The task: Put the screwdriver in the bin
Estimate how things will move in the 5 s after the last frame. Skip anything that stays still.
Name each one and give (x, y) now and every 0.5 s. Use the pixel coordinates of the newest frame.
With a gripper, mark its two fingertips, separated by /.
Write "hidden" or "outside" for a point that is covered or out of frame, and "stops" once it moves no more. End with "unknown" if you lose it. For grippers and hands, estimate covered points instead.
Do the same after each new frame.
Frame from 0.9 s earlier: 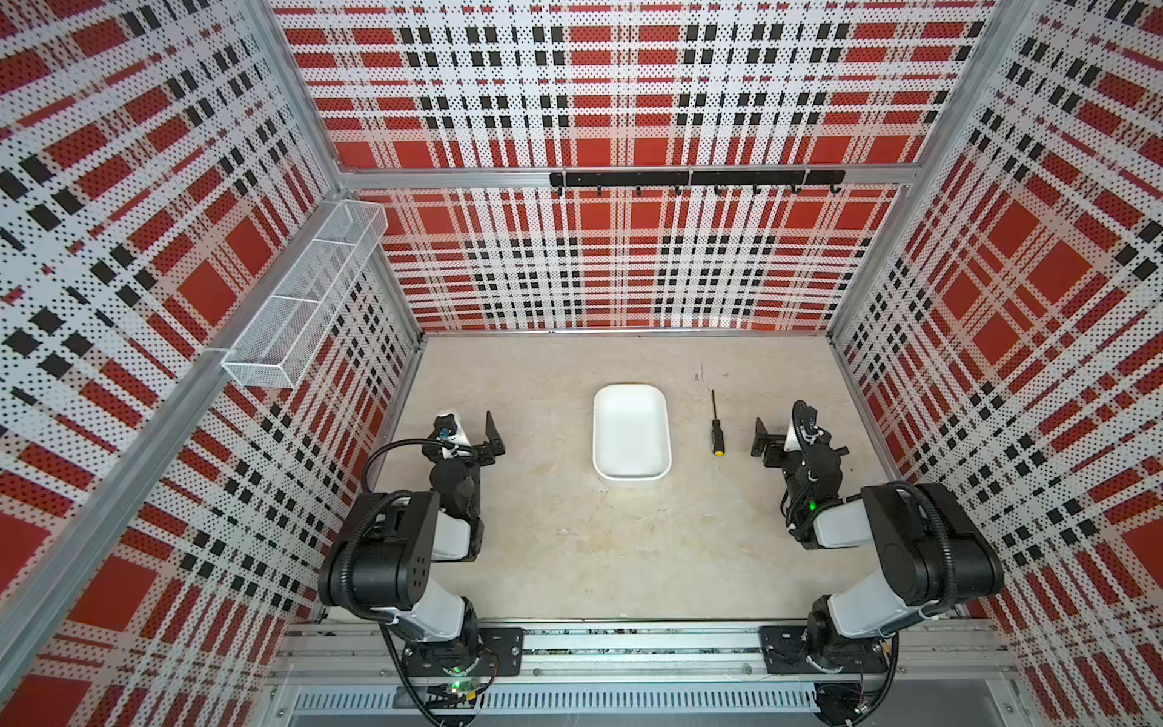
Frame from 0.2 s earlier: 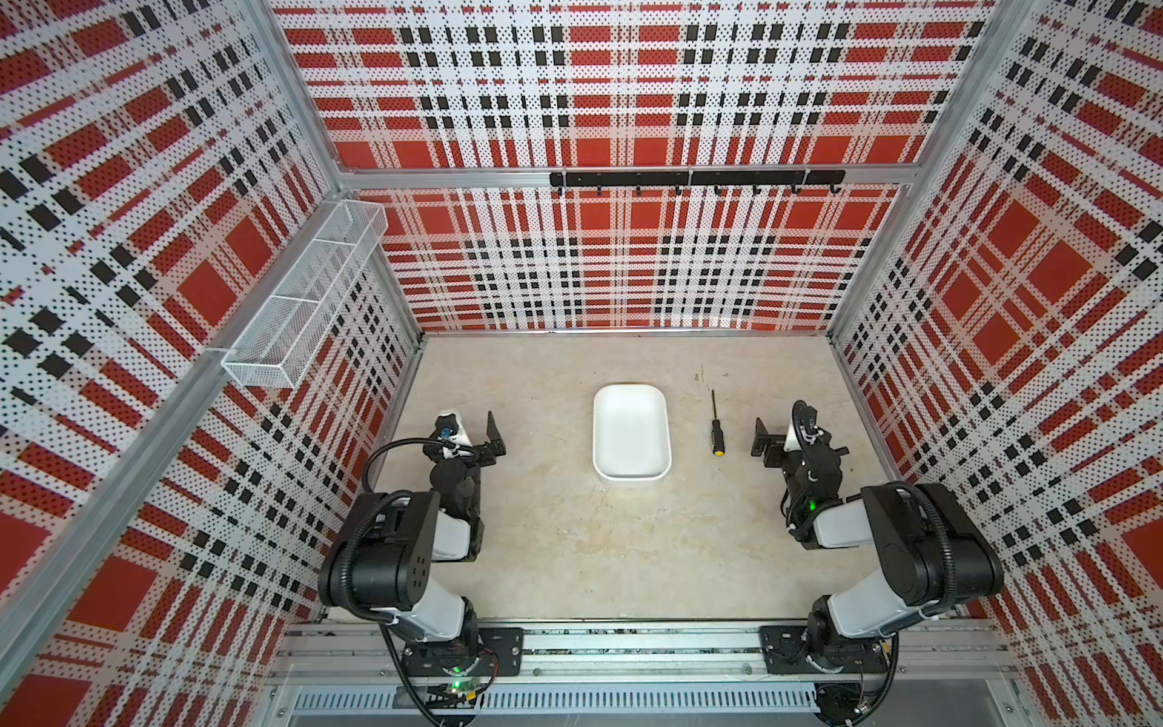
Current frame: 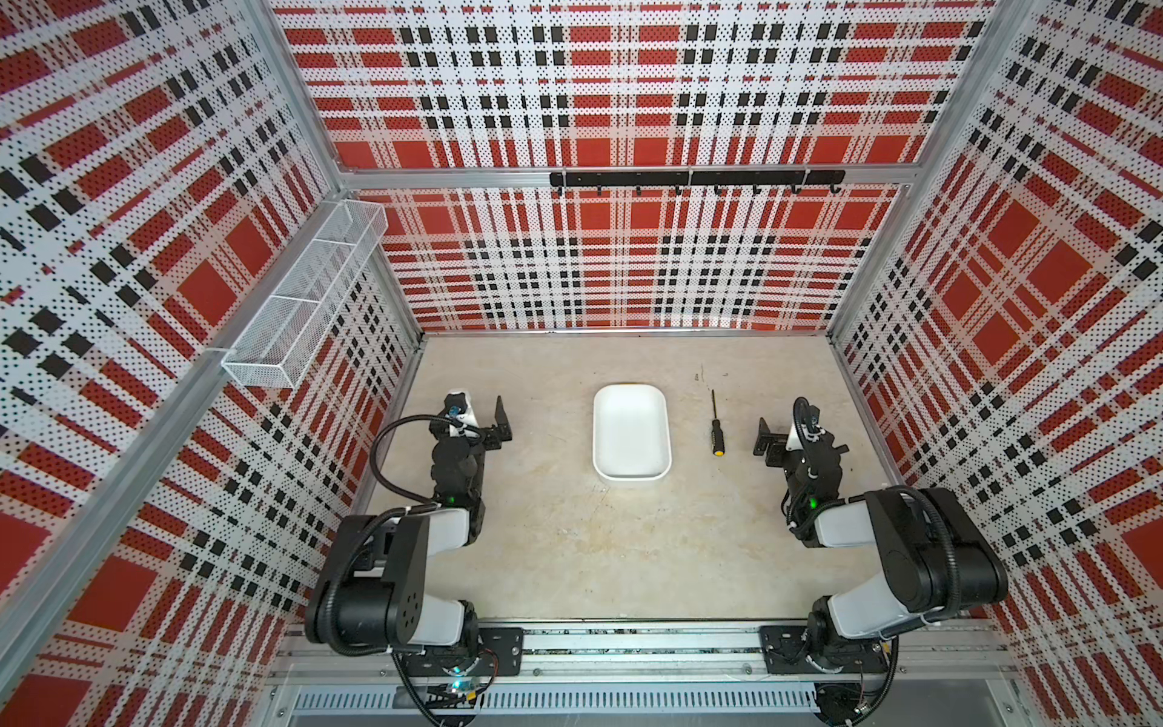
black and yellow screwdriver: (716, 425) (716, 425) (716, 425) (716, 425) (716, 425) (715, 424) (708, 400) (662, 389) (633, 412) (629, 427) (629, 430)
left gripper: (500, 394)/(463, 394) (528, 373)/(493, 371) (562, 390)/(541, 387) (581, 407)/(569, 394) (578, 418)/(569, 401) (578, 420)/(569, 402) (578, 413)/(567, 397) (568, 403)/(552, 393) (564, 410)/(549, 400) (560, 414)/(546, 403) (555, 411)/(539, 402)
right gripper: (761, 416)/(798, 416) (744, 390)/(774, 385) (711, 420)/(724, 405) (707, 432)/(724, 420) (710, 439)/(727, 431) (712, 438)/(724, 434) (705, 418)/(716, 413) (658, 408)/(669, 403) (628, 432)/(639, 428) (623, 445)/(634, 443) (623, 449)/(634, 447)

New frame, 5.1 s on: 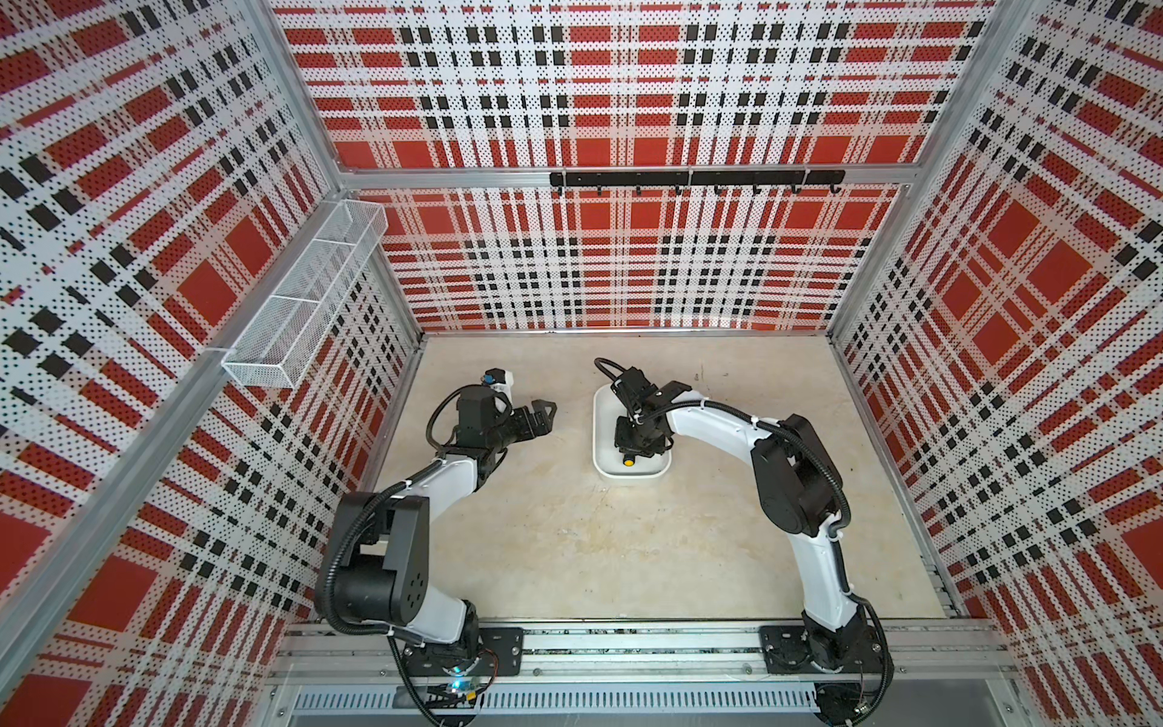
left gripper: (554, 411)/(538, 402) (554, 410)/(537, 401) (552, 407)/(534, 398) (551, 405)/(532, 398) (551, 405)/(532, 398) (547, 403)/(527, 399) (538, 400)/(516, 400) (520, 405)/(488, 405) (505, 415)/(468, 415) (493, 419)/(456, 421) (487, 414)/(451, 416)
right gripper: (623, 449)/(634, 447) (622, 450)/(636, 448) (621, 445)/(639, 437) (627, 429)/(637, 410) (662, 428)/(664, 408) (699, 431)/(701, 410) (730, 432)/(734, 413) (745, 419)/(766, 415) (757, 417)/(792, 419) stops

